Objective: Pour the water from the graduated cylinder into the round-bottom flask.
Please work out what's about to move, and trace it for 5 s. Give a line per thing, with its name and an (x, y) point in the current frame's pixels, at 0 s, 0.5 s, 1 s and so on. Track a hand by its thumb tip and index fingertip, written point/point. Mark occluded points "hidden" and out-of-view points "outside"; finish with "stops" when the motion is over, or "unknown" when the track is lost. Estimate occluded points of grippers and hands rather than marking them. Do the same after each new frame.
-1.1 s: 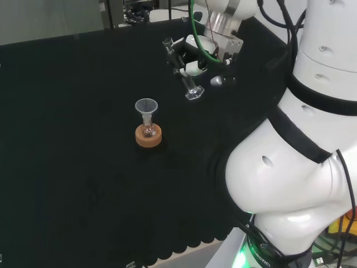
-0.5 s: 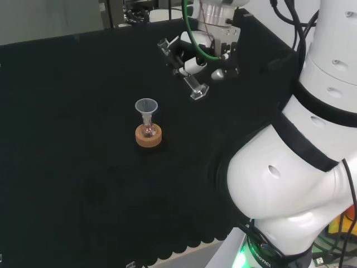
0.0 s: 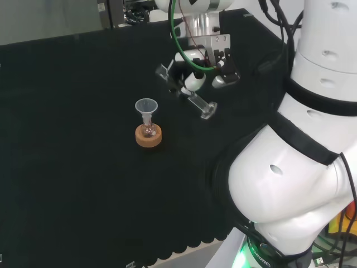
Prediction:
clear glass graduated cylinder: (186, 91) (187, 96) (189, 100) (191, 105) (190, 105) (189, 105) (187, 106) (188, 104) (186, 102) (185, 101) (184, 100)
white and black robot hand: (181, 94)/(172, 88) (183, 99)/(173, 95) (185, 104)/(175, 101) (187, 109)/(176, 107) (186, 110)/(175, 108) (185, 111)/(174, 108) (184, 111)/(173, 109) (183, 110)/(172, 107) (182, 109)/(171, 106) stops

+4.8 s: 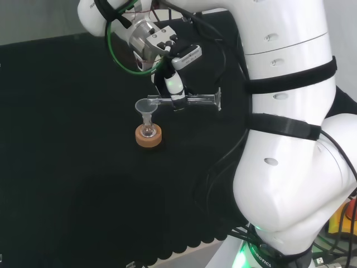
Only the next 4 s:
clear glass graduated cylinder: (184, 100) (185, 99) (185, 99) (184, 99) (183, 99) (185, 98) (186, 95) stops
white and black robot hand: (180, 107)/(169, 104) (180, 107)/(170, 103) (180, 107)/(170, 103) (179, 107)/(168, 103) (178, 107)/(168, 103) (179, 104)/(169, 101) (181, 100)/(171, 98) (182, 97)/(171, 94) (182, 96)/(172, 93)

